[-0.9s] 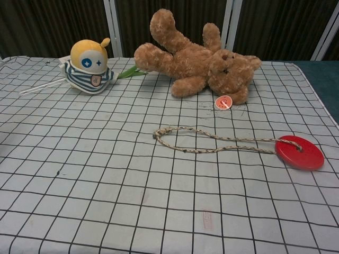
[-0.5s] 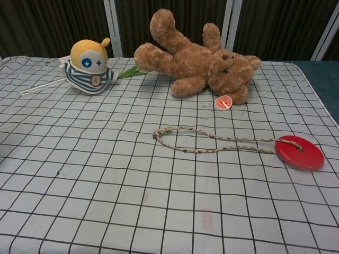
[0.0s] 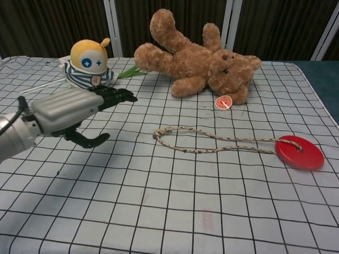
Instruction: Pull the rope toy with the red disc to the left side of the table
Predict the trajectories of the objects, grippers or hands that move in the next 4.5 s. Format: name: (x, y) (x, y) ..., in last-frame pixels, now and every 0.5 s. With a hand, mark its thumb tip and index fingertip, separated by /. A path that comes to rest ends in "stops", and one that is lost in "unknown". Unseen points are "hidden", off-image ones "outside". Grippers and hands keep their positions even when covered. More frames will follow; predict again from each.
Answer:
rope toy with red disc: (263, 148) (263, 148) (263, 148) (263, 148) (263, 148) (230, 139) (125, 133) (36, 134) (11, 136) (11, 136)
five-fingered robot hand: (109, 135)/(136, 99) (158, 136)/(181, 103) (180, 136)/(196, 115) (180, 136)/(187, 126) (176, 135)/(177, 132) (129, 111)/(130, 106) outside outside outside outside

